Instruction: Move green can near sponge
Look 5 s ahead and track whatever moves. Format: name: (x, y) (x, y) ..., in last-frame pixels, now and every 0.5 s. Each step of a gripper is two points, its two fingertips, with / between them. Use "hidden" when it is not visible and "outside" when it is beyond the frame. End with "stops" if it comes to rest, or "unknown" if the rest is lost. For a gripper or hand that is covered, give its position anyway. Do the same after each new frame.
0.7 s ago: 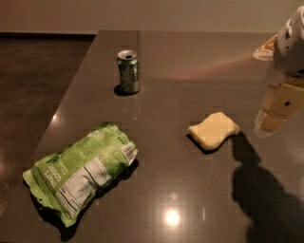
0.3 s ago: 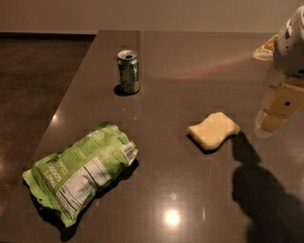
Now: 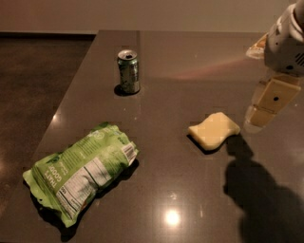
green soda can: (129, 72) (129, 72) (129, 72) (129, 72) (129, 72) (128, 73) (128, 74) (143, 72) (166, 73) (191, 80) (199, 87)
robot gripper: (251, 129)/(248, 54) (210, 111)/(218, 49) (178, 98)/(190, 47) (149, 89)/(164, 47) (120, 79)/(138, 47) (114, 79)/(132, 52) (115, 72)/(129, 60) (130, 71)/(144, 58) (154, 71)/(166, 58) (180, 79)/(190, 65) (188, 86)/(197, 71)

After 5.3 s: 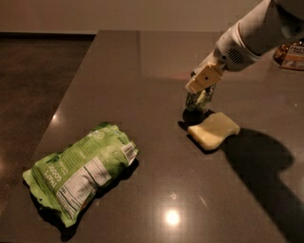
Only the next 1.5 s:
green soda can: (201, 91) (198, 94) (183, 90) (158, 93)
robot gripper: (190, 90)/(199, 75) (192, 96)/(205, 73) (189, 103)/(213, 57) (189, 103)/(213, 57)

